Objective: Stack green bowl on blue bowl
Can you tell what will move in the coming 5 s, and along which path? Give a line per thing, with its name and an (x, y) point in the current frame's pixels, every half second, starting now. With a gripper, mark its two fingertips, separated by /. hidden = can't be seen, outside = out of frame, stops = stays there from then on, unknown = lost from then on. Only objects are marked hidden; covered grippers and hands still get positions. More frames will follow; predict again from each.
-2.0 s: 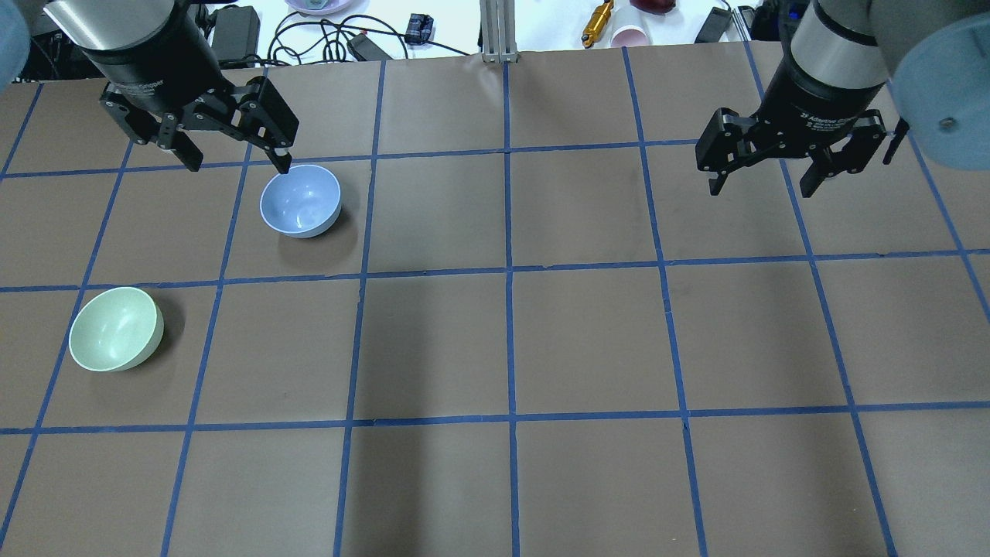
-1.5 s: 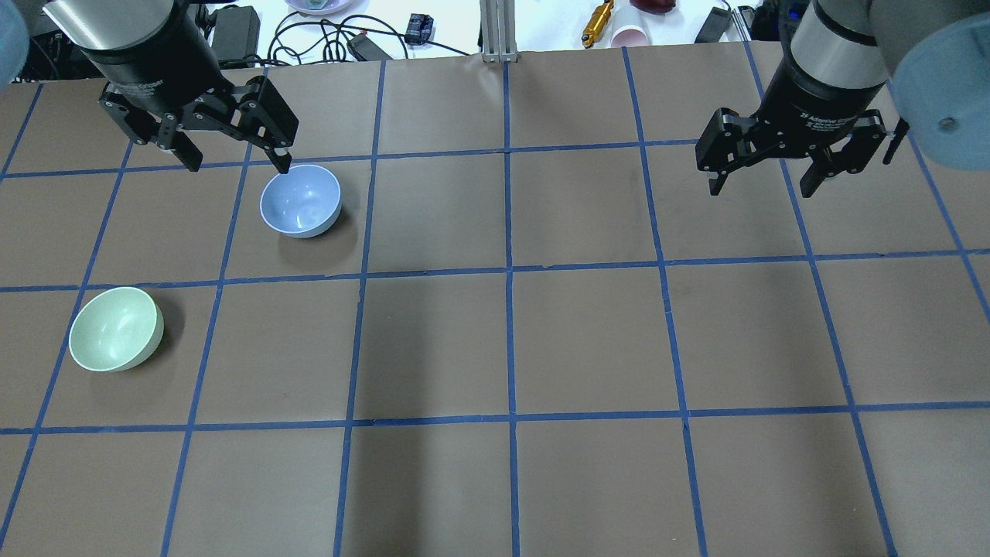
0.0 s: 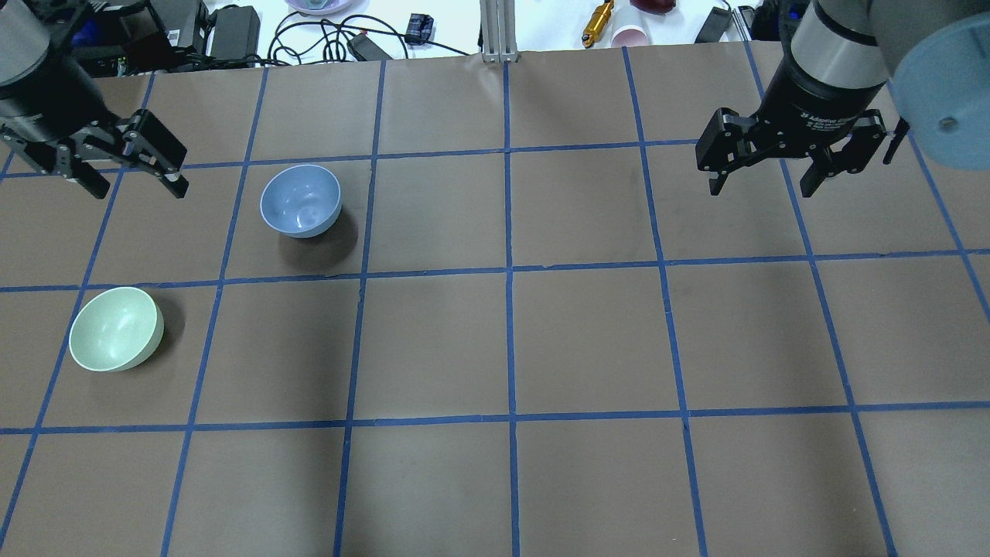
robot's left gripper: (91, 203)/(163, 202) (26, 249)/(90, 249) (14, 290)/(72, 291) (38, 314)/(91, 312) (63, 330)/(112, 328) (76, 338)/(123, 337) (79, 340)/(125, 339) (82, 347)/(113, 347) (95, 348)/(104, 349) (90, 345)/(97, 345) (90, 346)/(97, 346)

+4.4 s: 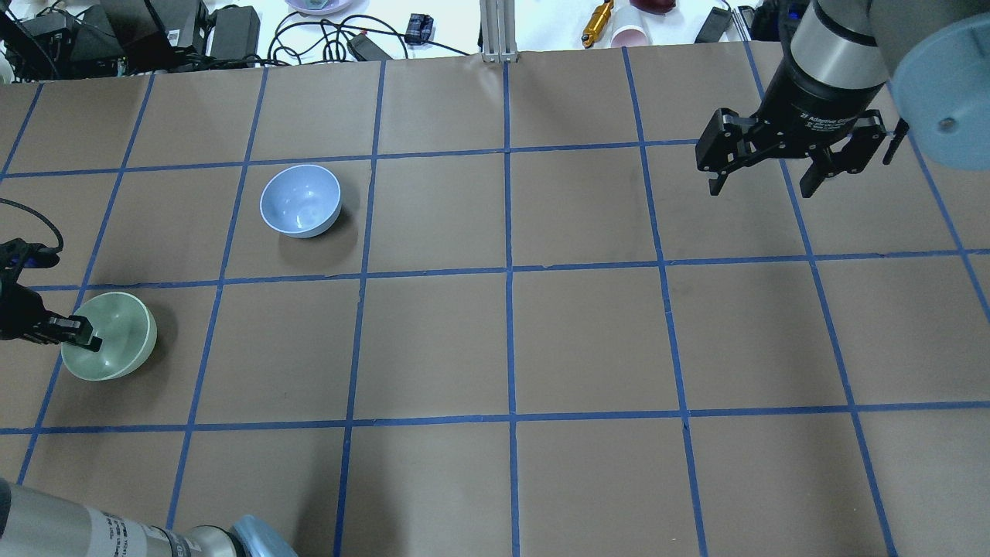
green bowl: (108, 336) (110, 337) (111, 336) (107, 325) (99, 314) (120, 259) (167, 224) (204, 197) (242, 171) (275, 155) (283, 166)
robot's left gripper: (90, 346)/(99, 346) (90, 346)/(97, 346) (91, 344)/(97, 344) (84, 332)/(87, 332) (71, 310)/(73, 309) (93, 264)/(96, 264) (147, 238)/(150, 237) (189, 209)/(192, 208) (228, 181)/(231, 180) (252, 175)/(255, 173) (253, 181)/(256, 180)

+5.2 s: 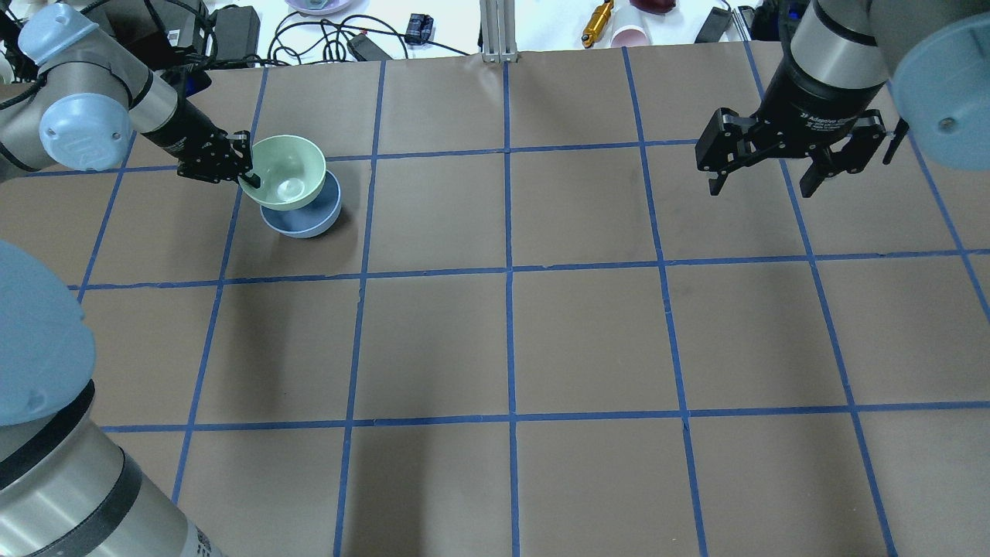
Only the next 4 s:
green bowl: (285, 172) (293, 192) stops
robot's left gripper: (253, 185)/(257, 183) (238, 191)/(268, 178) (212, 174)/(262, 159) (213, 153)/(276, 151) (213, 147)/(287, 149) (199, 161)/(279, 165) stops

